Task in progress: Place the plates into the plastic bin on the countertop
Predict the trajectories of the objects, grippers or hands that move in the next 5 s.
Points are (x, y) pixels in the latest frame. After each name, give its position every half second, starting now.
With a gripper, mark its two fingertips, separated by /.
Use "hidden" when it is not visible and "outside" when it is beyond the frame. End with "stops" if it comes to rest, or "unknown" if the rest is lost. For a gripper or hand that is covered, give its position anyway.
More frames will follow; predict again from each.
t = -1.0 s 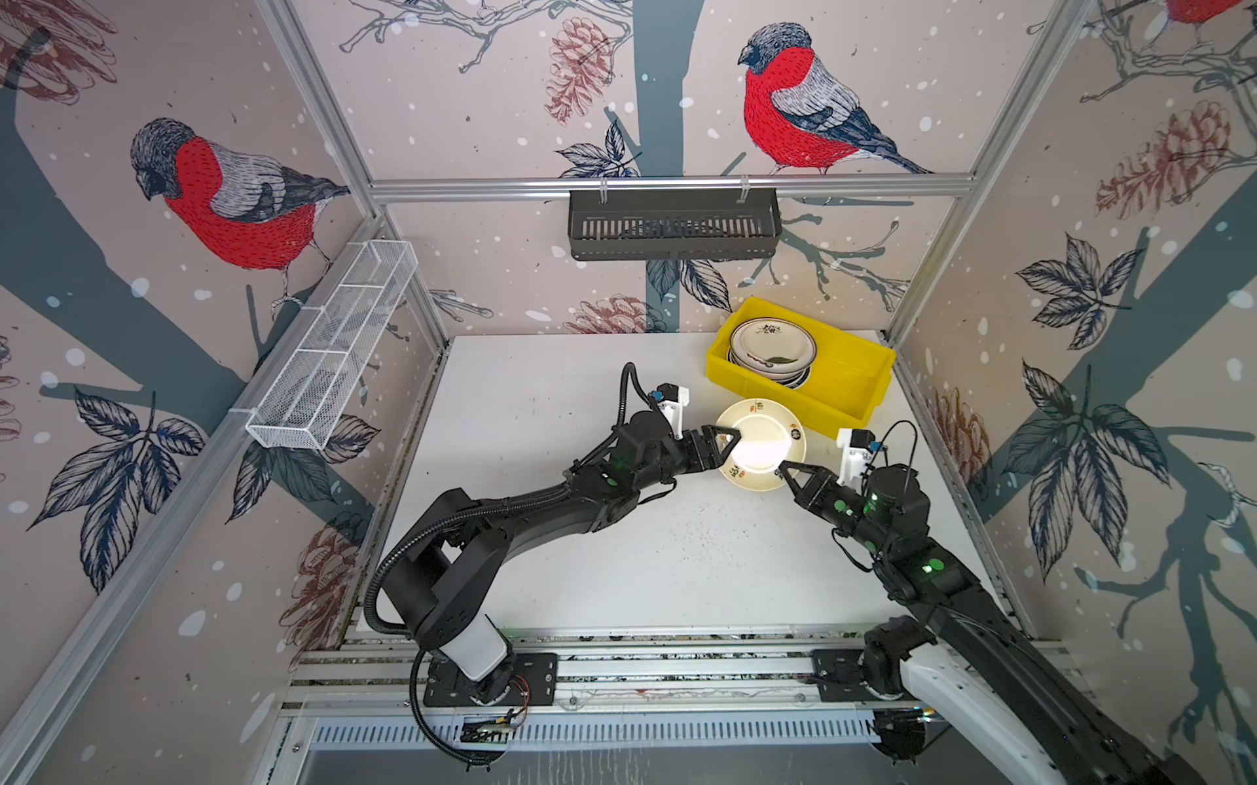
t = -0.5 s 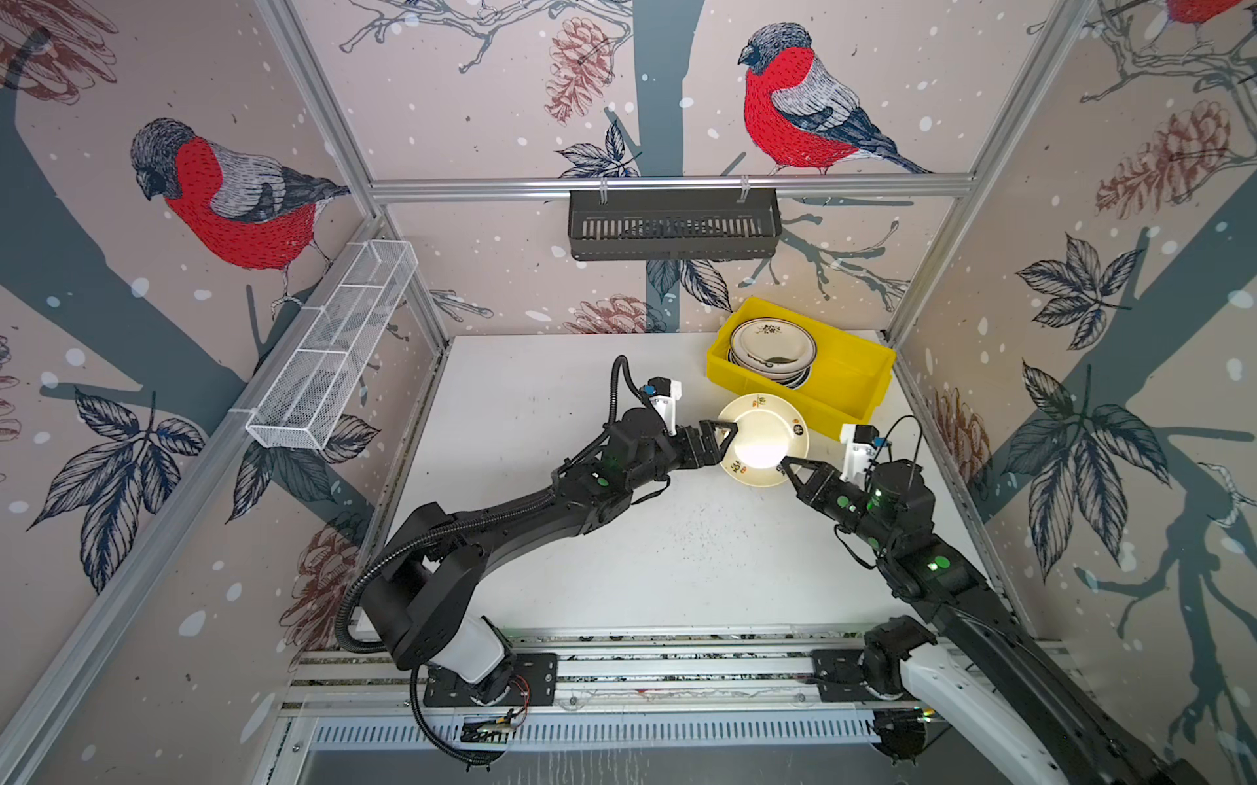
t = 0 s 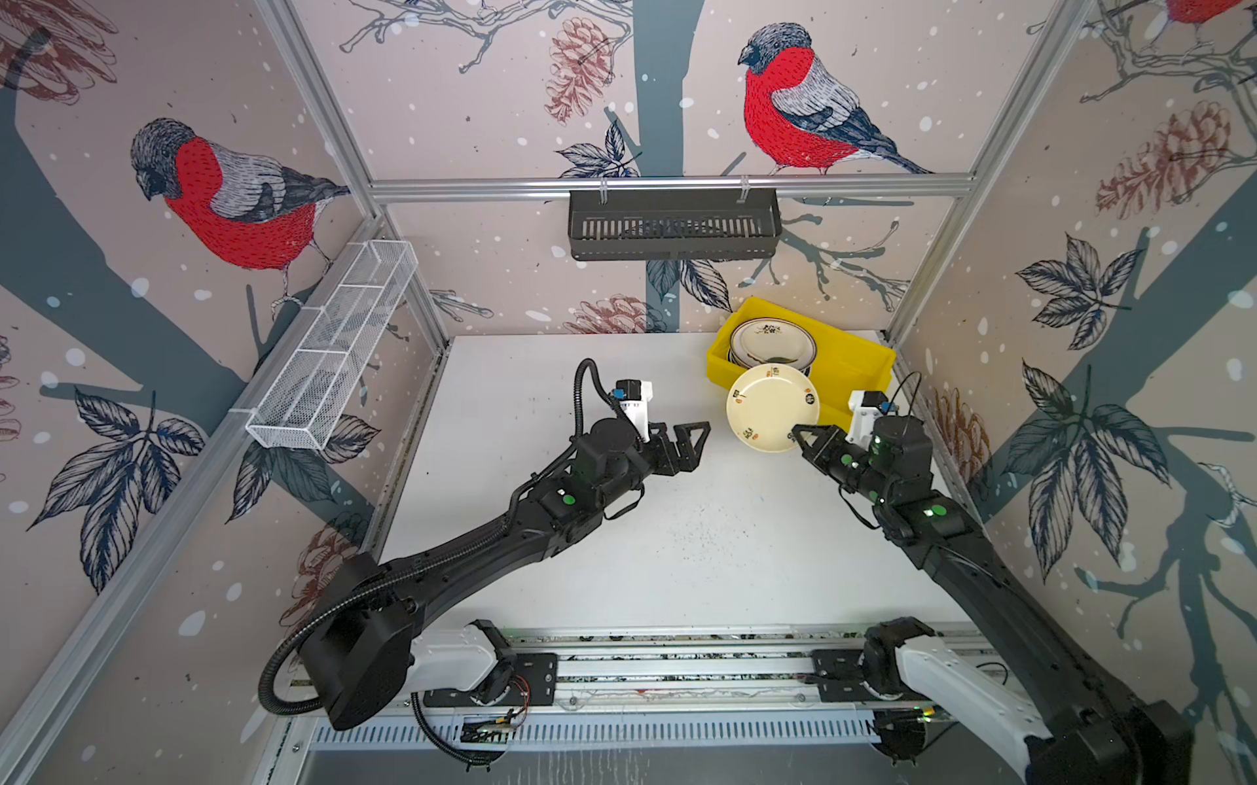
cream patterned plate: (772, 408) (794, 363) (795, 338) (785, 333) (776, 339) stops
robot's left gripper: (667, 425)/(708, 426) (620, 442)/(664, 442) (591, 453)/(637, 452) (586, 457)/(633, 456) (587, 458)/(634, 458) (584, 458)/(632, 458) (581, 457)/(630, 457) (572, 454)/(622, 454) (529, 450)/(584, 445) (477, 471)/(530, 460) (459, 462)/(509, 448)
robot's right gripper: (795, 428)/(797, 429) (820, 379)/(822, 381) (820, 337)/(822, 339) (798, 348)/(800, 350) (793, 348)/(796, 351) (784, 347)/(790, 352) (775, 339)/(800, 356) (787, 329)/(827, 346) (794, 370)/(839, 384) (830, 435)/(882, 450) (862, 437)/(914, 460)

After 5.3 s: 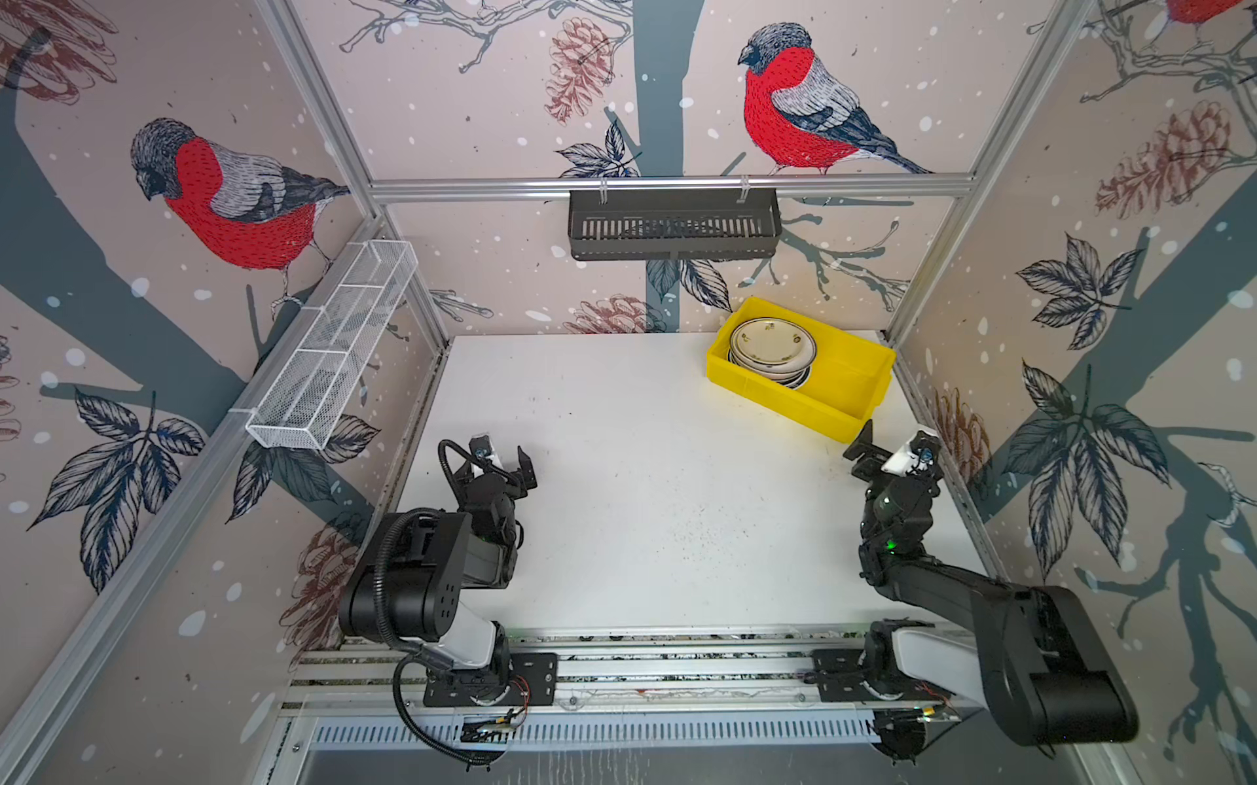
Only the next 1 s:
robot's right gripper: (870, 423)/(922, 445) (849, 440)/(899, 457) (840, 434)/(891, 448)

